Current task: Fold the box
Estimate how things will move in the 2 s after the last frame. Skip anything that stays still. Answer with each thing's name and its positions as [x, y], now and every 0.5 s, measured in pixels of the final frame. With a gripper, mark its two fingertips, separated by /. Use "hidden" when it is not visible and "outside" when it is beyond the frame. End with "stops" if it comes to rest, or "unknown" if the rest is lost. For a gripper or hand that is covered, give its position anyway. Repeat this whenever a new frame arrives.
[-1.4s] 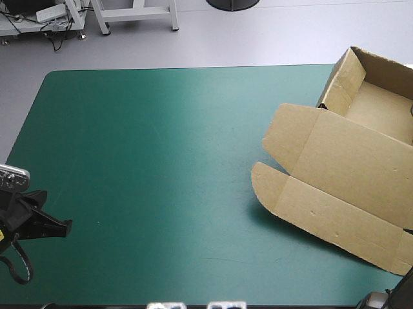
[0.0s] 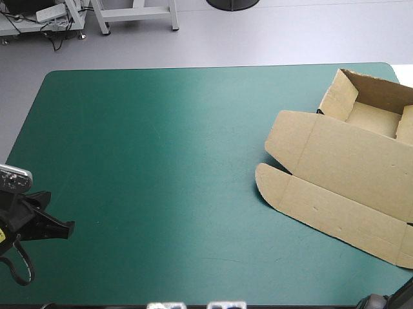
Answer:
left gripper: [74, 224]/[72, 232] [74, 224]/[72, 233] [75, 225]/[73, 233] [78, 227]/[76, 235] [96, 241]/[94, 249]
right gripper: outside outside [310, 93]/[313, 101] [319, 208]/[323, 216] [328, 257]/[332, 267]

